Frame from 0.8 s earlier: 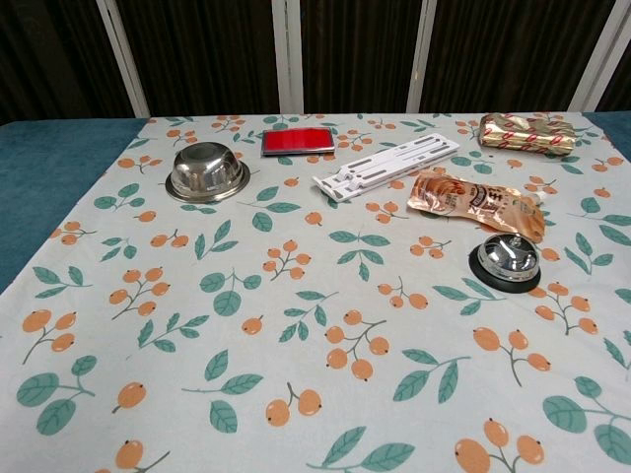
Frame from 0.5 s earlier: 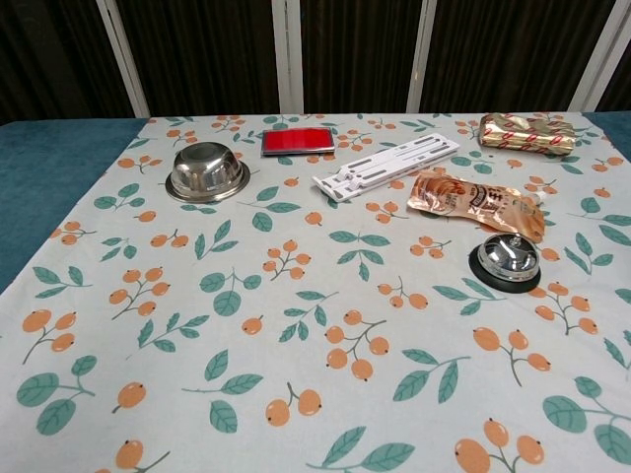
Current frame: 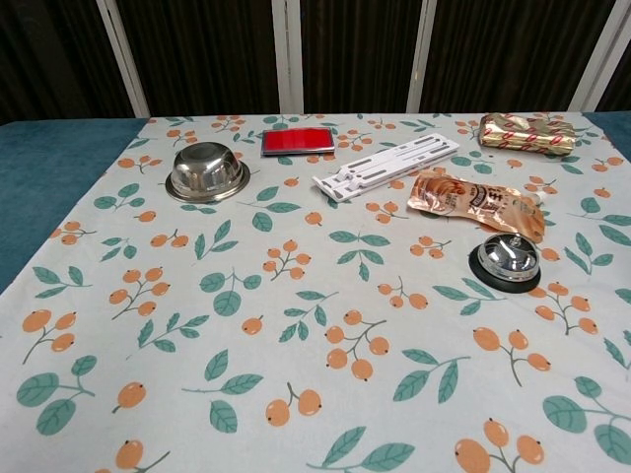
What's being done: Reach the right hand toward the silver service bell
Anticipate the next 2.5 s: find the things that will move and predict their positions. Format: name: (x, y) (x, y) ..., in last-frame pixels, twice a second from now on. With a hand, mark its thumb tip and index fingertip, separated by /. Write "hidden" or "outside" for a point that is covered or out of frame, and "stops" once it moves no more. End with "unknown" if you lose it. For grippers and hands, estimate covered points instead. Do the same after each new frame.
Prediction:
right hand: outside outside (607, 278)/(567, 188) (566, 311)/(524, 225) (558, 320)/(514, 230) (563, 253)/(525, 167)

